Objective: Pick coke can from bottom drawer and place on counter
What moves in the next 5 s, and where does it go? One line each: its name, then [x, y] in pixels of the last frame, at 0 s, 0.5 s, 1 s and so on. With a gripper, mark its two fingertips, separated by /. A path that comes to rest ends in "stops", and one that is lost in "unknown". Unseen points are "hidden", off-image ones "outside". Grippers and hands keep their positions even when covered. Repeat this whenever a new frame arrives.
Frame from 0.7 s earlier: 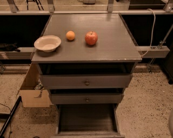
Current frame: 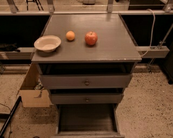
red coke can: hidden hidden hidden hidden hidden [143, 1] [124, 6] [114, 20] [108, 27] [104, 31] [104, 36]
robot gripper: outside outside outside outside outside [141, 11]/[143, 0] [122, 19]/[126, 3] [114, 32]/[117, 18] [108, 38]/[111, 25] [104, 41]/[107, 29] [104, 45]/[107, 34]

